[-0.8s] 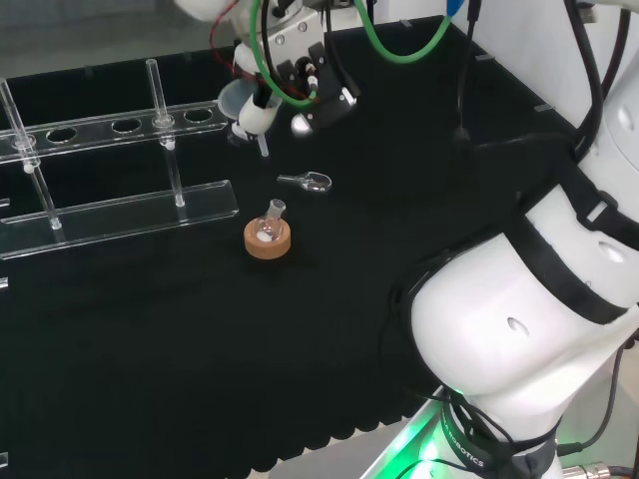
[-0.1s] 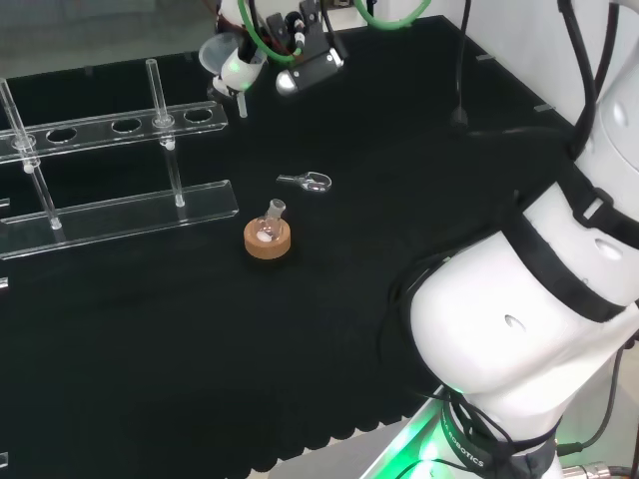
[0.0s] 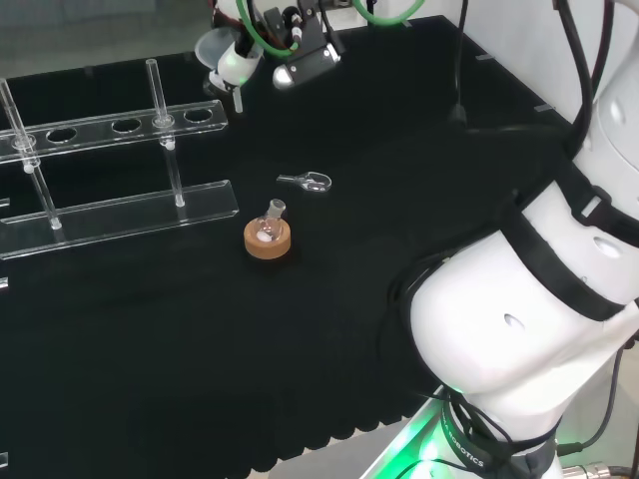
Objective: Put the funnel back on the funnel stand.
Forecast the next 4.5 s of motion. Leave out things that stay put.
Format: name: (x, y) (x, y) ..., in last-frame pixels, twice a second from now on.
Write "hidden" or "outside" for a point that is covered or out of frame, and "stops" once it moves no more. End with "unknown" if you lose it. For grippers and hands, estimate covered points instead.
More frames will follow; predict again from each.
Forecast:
translucent plastic funnel: (224, 61) (206, 53) (194, 50) (189, 53) (193, 71) (193, 89) (194, 100) stops
robot's hand: (234, 65) (213, 55) (200, 53) (194, 57) (197, 74) (199, 93) (190, 90) (195, 76) (228, 63) unknown

